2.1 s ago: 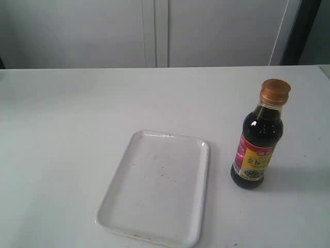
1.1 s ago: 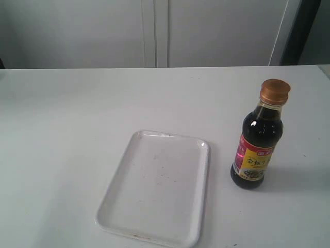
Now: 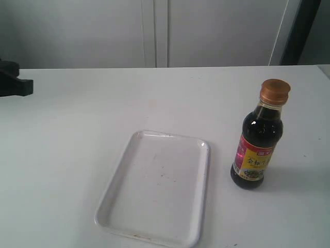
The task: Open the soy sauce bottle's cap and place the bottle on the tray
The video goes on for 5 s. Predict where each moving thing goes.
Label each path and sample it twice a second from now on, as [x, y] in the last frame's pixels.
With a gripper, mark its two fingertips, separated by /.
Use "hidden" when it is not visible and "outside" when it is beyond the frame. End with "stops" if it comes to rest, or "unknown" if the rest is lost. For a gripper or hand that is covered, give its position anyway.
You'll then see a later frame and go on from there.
robot's left gripper: [16, 62]/[18, 62] [75, 60]/[77, 61] [112, 59]/[114, 60] [142, 70]/[143, 71] [165, 97]/[166, 99] [174, 118]/[176, 121] [192, 114]/[210, 151] [228, 105]/[251, 151] [246, 113]/[271, 150] [257, 110]/[282, 141] [260, 114]/[284, 143]

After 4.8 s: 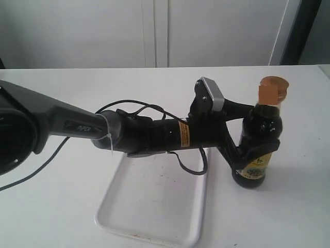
robot's left gripper: [260, 112]/[284, 142] [266, 119]/[292, 149] [269, 121]/[294, 149] [269, 119]/[295, 146] [275, 127]/[295, 149] stops

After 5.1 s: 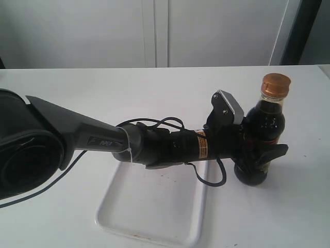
soy sauce bottle with orange flip cap: [262, 132] [262, 131] [262, 131] [262, 131] [261, 130] [260, 129] [261, 129] [262, 128] [261, 125] [267, 128] [267, 128]
robot's right gripper: outside outside [320, 79]/[320, 79] [309, 83]/[309, 83] [289, 91]/[289, 91] [281, 87]/[282, 87] [282, 86]/[282, 86] [287, 82]/[287, 82] [279, 69]/[279, 69] [284, 33]/[284, 33] [316, 34]/[316, 33]

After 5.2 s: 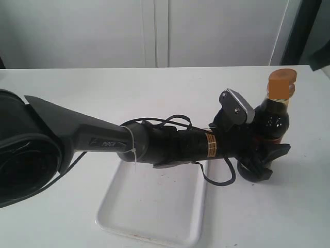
soy sauce bottle with orange flip cap: [267, 128] [267, 128] [267, 128] [265, 127] [257, 118] [245, 99] [235, 86] [208, 82] [172, 86] [163, 101] [161, 112]
robot's left gripper: [275, 132]/[298, 153] [275, 132]/[297, 153] [274, 132]/[297, 153] [274, 128]/[298, 149] [264, 117]/[288, 139] [248, 99]/[271, 119] [237, 87]/[261, 103] [218, 85]/[239, 100] [185, 86]/[201, 103] [174, 109]/[188, 128] [172, 118]/[186, 136]
robot's right gripper: outside outside outside outside outside outside [322, 94]/[322, 94] [319, 90]/[319, 90] [314, 86]/[314, 86] [312, 85]/[312, 85] [307, 92]/[307, 92]

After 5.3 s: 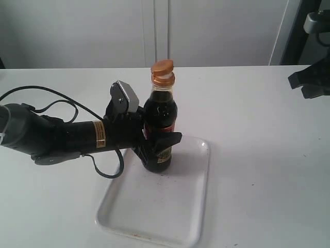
robot's left gripper: [172, 118]/[187, 135] [172, 117]/[188, 135] [172, 114]/[191, 133] [171, 88]/[192, 108] [167, 79]/[189, 98] [163, 62]/[188, 81] [158, 37]/[185, 56] [133, 9]/[144, 16] [78, 54]/[80, 55] [32, 77]/[34, 78] outside
robot's right gripper: [304, 96]/[304, 96] [304, 96]/[304, 96] [304, 96]/[304, 96] [304, 96]/[304, 96] [304, 96]/[304, 96] [304, 96]/[304, 96] [304, 96]/[304, 96] [303, 96]/[303, 96] [303, 96]/[303, 96] [311, 84]/[311, 84] outside

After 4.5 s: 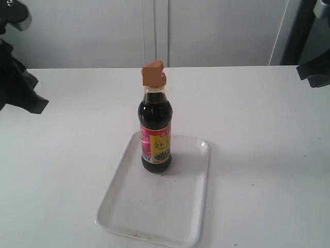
robot's left gripper: [32, 77]/[34, 78] outside outside outside outside outside outside outside outside outside outside
robot's right gripper: [311, 84]/[311, 84] outside outside outside outside outside stops

